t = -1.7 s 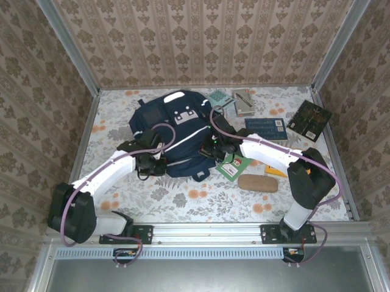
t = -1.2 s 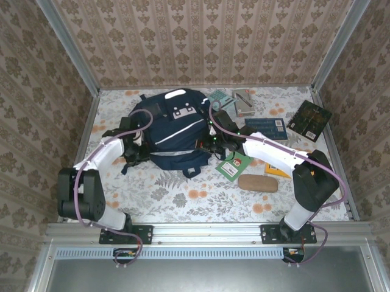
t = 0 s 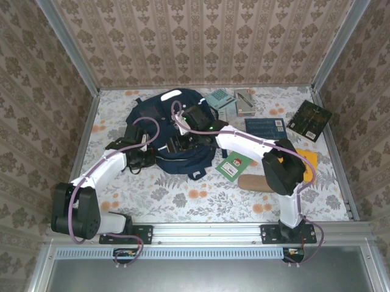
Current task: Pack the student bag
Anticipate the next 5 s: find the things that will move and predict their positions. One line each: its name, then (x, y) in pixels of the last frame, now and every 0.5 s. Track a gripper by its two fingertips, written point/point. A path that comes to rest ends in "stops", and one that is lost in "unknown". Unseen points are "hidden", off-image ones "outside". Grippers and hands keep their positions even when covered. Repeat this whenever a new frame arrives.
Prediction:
navy backpack: (172, 132) (172, 132) (172, 132) (172, 133) (170, 135) (168, 136) (167, 136) (167, 136) (165, 135) (164, 141) (160, 144)
robot's left gripper: (152, 161)/(152, 161) (153, 161)/(153, 161) (153, 161)/(153, 161) (144, 161)/(144, 161) (139, 157)/(139, 157) (132, 146)/(142, 142) (162, 145)/(174, 147) (176, 149)/(186, 156) (178, 145)/(178, 145) (161, 128)/(162, 128) (156, 127)/(156, 127)
robot's right gripper: (169, 148)/(175, 146) (162, 156)/(168, 153) (165, 162)/(165, 162) (166, 161)/(166, 161) (166, 162)/(166, 161) (167, 154)/(183, 144) (198, 136)/(219, 134) (212, 137)/(232, 137) (215, 138)/(235, 139) (198, 149)/(211, 150) (188, 148)/(200, 148)

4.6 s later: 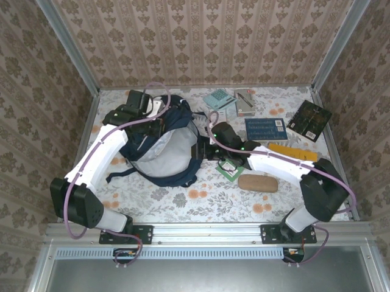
navy backpack: (163, 143) (159, 144) (154, 146) (149, 147) (149, 147) (148, 147) stops
yellow book: (291, 162) (291, 162) (291, 162) (291, 162) (283, 158) (263, 150) (262, 150) (258, 150) (253, 149) (249, 148) (245, 148)
small green notebook: (235, 164) (235, 164) (235, 164) (235, 164) (232, 164) (222, 165) (221, 166) (220, 167) (218, 168) (216, 169) (215, 170)
dark blue book: (266, 129) (266, 129) (266, 129) (266, 129) (265, 128) (264, 125) (264, 125) (262, 123) (260, 122) (256, 119) (251, 115)
gray notebook: (244, 102) (244, 102) (244, 102) (244, 102) (244, 102) (244, 102) (244, 101) (245, 100) (245, 100) (245, 97) (245, 92)
black and white pen: (244, 100) (244, 100) (244, 100) (244, 100) (244, 100) (245, 99) (245, 99) (245, 98) (244, 97) (245, 94) (245, 90)
robot's left gripper: (161, 128)/(161, 128) (154, 127)/(154, 127) (152, 132)/(152, 132) (159, 136)/(159, 136) (160, 137)/(160, 137) (160, 137)/(169, 136) (185, 134)/(194, 134) (200, 134)/(208, 135) (229, 128)/(237, 130) (235, 140)/(241, 141) (232, 146)/(238, 146)
robot's right gripper: (193, 151)/(204, 152) (193, 144)/(205, 145) (238, 130)/(253, 135) (296, 145)/(310, 159) (281, 146)/(293, 158) (259, 139)/(274, 149) (269, 134)/(283, 144) (245, 130)/(259, 137) (257, 151)/(269, 161) (256, 156)/(262, 165) (254, 153)/(261, 162)

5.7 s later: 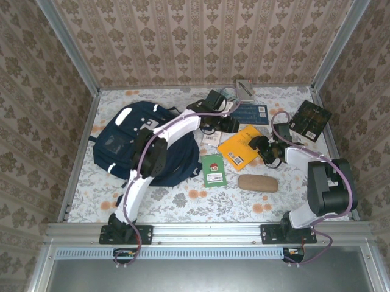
navy backpack: (146, 145) (146, 145) (146, 145) (146, 145) (146, 145) (146, 145) (146, 145) (148, 145) (156, 142) (159, 142) (159, 142)
yellow book: (243, 147) (243, 147) (242, 144) (243, 141) (245, 141) (246, 138) (241, 138) (234, 137) (214, 132) (191, 134) hidden
robot's left gripper: (230, 129)/(237, 130) (227, 142)/(234, 143) (226, 141)/(233, 142) (229, 143)/(235, 144) (229, 144)/(236, 144) (195, 122)/(204, 124) (169, 149)/(179, 152) (173, 152)/(173, 152) (169, 127)/(169, 127) (164, 121)/(164, 121) (165, 120)/(165, 120)
robot's right gripper: (250, 145)/(258, 154) (249, 149)/(257, 157) (248, 145)/(254, 153) (243, 136)/(248, 144) (246, 145)/(248, 147) (248, 136)/(250, 138) (240, 139)/(242, 141) (235, 140)/(237, 141) (217, 132)/(218, 134) (184, 136)/(186, 137) (162, 128)/(163, 129)

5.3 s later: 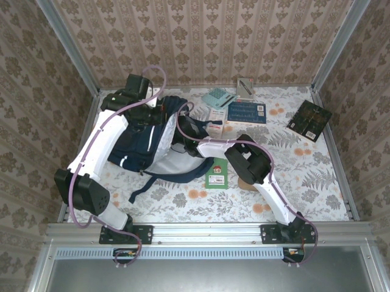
black book: (310, 121) (310, 121) (310, 121) (310, 121) (310, 121) (304, 123) (267, 144) (263, 149) (258, 149) (251, 143) (248, 142)
robot's left gripper: (164, 119)/(164, 119) (161, 119)/(161, 119) (160, 121)/(160, 121) (159, 125)/(159, 125) (159, 127)/(159, 127) (159, 126)/(159, 126) (160, 127)/(160, 127) (164, 129)/(169, 128) (186, 129)/(193, 130) (208, 133)/(214, 134) (226, 126)/(233, 126)
robot's right gripper: (155, 124)/(159, 128) (159, 126)/(173, 137) (194, 125)/(212, 133) (268, 104)/(288, 115) (291, 106)/(307, 118) (282, 113)/(297, 126) (244, 134)/(261, 145) (243, 138)/(261, 149) (267, 143)/(284, 154) (249, 142)/(267, 151) (250, 139)/(268, 150)

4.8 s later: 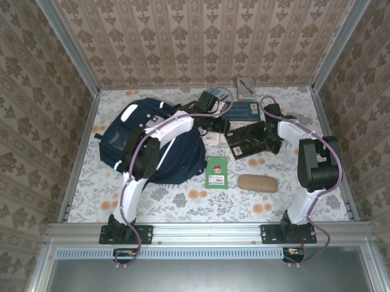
black book: (247, 141) (249, 144) (250, 147) (251, 149) (251, 149) (250, 148) (246, 145) (245, 141) (248, 139) (249, 139) (247, 134)
robot's left gripper: (221, 128)/(228, 129) (229, 129)/(236, 130) (227, 146)/(234, 147) (229, 148)/(236, 149) (233, 143)/(238, 144) (236, 144)/(237, 144) (230, 138)/(231, 138) (233, 142)/(235, 142) (235, 144)/(236, 144) (226, 136)/(231, 136) (184, 133)/(193, 135)
robot's right gripper: (249, 140)/(267, 150) (251, 143)/(268, 154) (253, 143)/(270, 154) (254, 140)/(271, 150) (254, 146)/(269, 156) (255, 146)/(265, 154) (250, 145)/(255, 152) (248, 132)/(252, 138) (249, 138)/(252, 141) (252, 138)/(254, 140) (248, 133)/(250, 135)

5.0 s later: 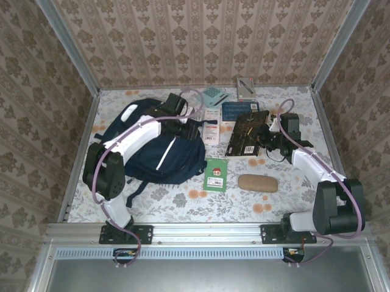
black book: (247, 134) (242, 136) (235, 137) (203, 136) (187, 135) hidden hidden hidden hidden hidden hidden
robot's left gripper: (185, 133)/(194, 135) (175, 148)/(183, 152) (175, 142)/(175, 142) (166, 126)/(166, 126) (165, 122)/(165, 122) (166, 121)/(166, 121) (165, 120)/(165, 120) (165, 122)/(165, 122) (164, 122)/(164, 122) (164, 122)/(164, 122) (160, 123)/(160, 123)
robot's right gripper: (248, 133)/(250, 135) (244, 136)/(245, 137) (235, 136)/(236, 138) (202, 136)/(203, 137) (177, 129)/(178, 131) (159, 122)/(164, 129) (166, 127)/(180, 138) (169, 135)/(177, 141) (164, 136)/(168, 139) (164, 137)/(174, 143) (182, 136)/(201, 138)

